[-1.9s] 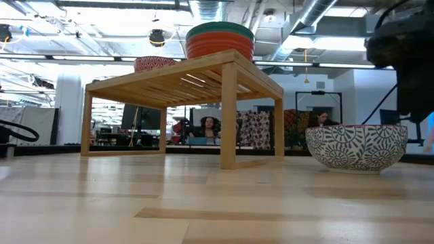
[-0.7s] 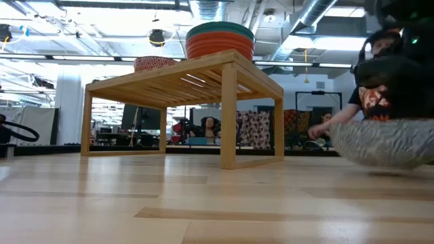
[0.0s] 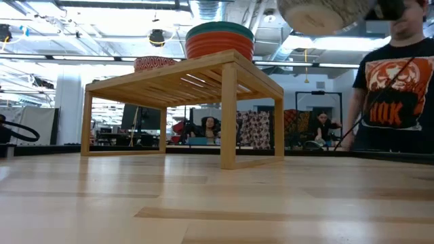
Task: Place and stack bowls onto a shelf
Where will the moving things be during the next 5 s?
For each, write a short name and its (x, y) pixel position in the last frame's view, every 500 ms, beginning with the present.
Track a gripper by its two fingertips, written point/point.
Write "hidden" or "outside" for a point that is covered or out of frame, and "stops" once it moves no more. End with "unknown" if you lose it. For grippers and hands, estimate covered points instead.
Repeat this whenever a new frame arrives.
black and white patterned bowl: (325, 8) (285, 4) (262, 14) (254, 11) (240, 7) (226, 9) hidden hidden (158, 35) (159, 46) (159, 57)
robot's left gripper: outside outside outside (171, 3)/outside outside (179, 11)/(184, 3) (160, 3)/(160, 3) outside (145, 41)/(145, 41) (147, 60)/(147, 60) (145, 61)/(146, 60)
robot's right gripper: (335, 24)/(336, 26) (298, 1)/(299, 3) (273, 24)/(275, 26) (271, 26)/(272, 28) (263, 16)/(265, 18) (250, 11)/(254, 17) outside outside outside/(296, 6) outside/(286, 11) outside/(285, 10)

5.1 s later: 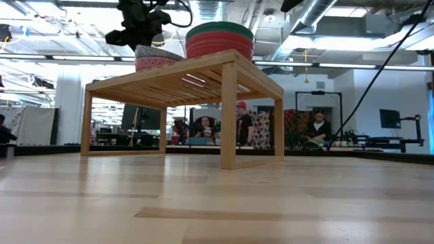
robot's left gripper: (145, 61)/(147, 60) (150, 60)/(155, 57) (146, 47)/(151, 44) (155, 40)/(155, 40) (154, 52)/(154, 52) (150, 58)/(150, 58) (151, 16)/(151, 16) outside outside outside outside
robot's right gripper: outside/(285, 10) outside/(283, 9) outside/(275, 11) outside/(274, 12) outside/(275, 12) outside/(275, 12) (308, 1)/(318, 17) outside outside outside outside

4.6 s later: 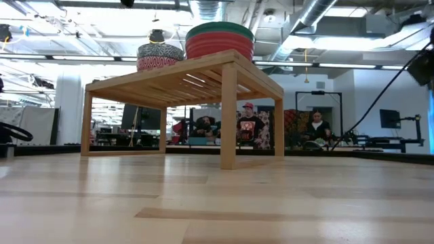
wide white bowl: hidden hidden hidden (221, 14) (222, 23) (221, 28) stops
robot's right gripper: outside outside outside (241, 29)/(242, 29) (244, 36)/(246, 37) (241, 27)/(249, 36) (276, 5)/(283, 16) outside/(415, 15) outside outside outside

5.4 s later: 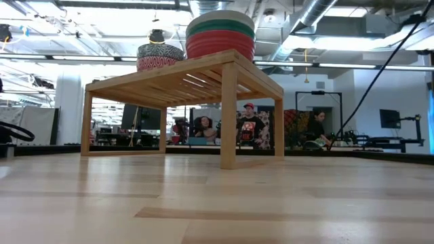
blue patterned bowl: hidden (245, 8) (226, 22) (199, 25) hidden hidden hidden (165, 41) (160, 47) (162, 53) (163, 53)
robot's left gripper: outside outside (158, 19)/outside (147, 46)/(161, 13) (129, 35)/(129, 35) outside outside (151, 40)/(151, 40) (147, 50)/(147, 50) (151, 50)/(152, 49) (152, 50)/(153, 49)
robot's right gripper: outside outside (260, 48)/(262, 49) (249, 43)/(251, 44) outside/(261, 13) outside outside/(289, 1) outside/(283, 11) outside/(280, 10) outside/(278, 13) outside/(277, 14)

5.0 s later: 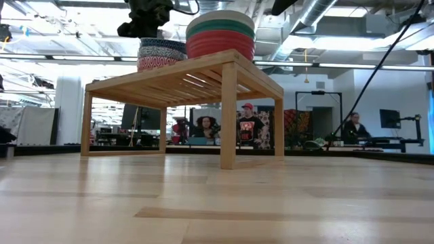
robot's left gripper: (152, 50)/(154, 49) (150, 51)/(156, 47) (157, 33)/(162, 28) (160, 35)/(160, 35) (161, 41)/(161, 41) (162, 48)/(162, 48) (164, 39)/(164, 39) (156, 14)/(156, 14) (154, 35)/(154, 35) (152, 40)/(152, 40) (159, 23)/(159, 23)
robot's right gripper: outside/(276, 14) outside/(275, 15) outside/(272, 12) outside/(269, 16) (254, 1)/(268, 18) (254, 2)/(267, 19) (254, 2)/(267, 19) (252, 3)/(266, 20) (252, 3)/(266, 19) (248, 0)/(263, 17) (248, 3)/(261, 19)

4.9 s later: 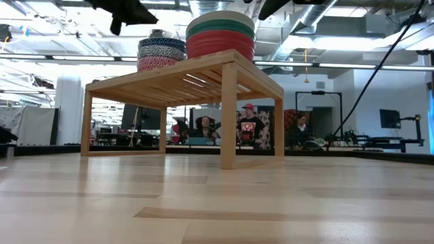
robot's left gripper: (153, 19)/(153, 19) (181, 37)/(181, 37) (180, 50)/(180, 50) (180, 40)/(180, 40) outside outside outside outside (108, 23)/(108, 23) (112, 58)/(112, 58) (112, 65)/(112, 65)
robot's right gripper: (249, 1)/(262, 18) (248, 3)/(261, 20) (248, 3)/(261, 20) outside/(270, 14) (359, 17)/(362, 25) outside (335, 6)/(335, 7) (335, 7)/(335, 7) outside outside (375, 8)/(375, 8)

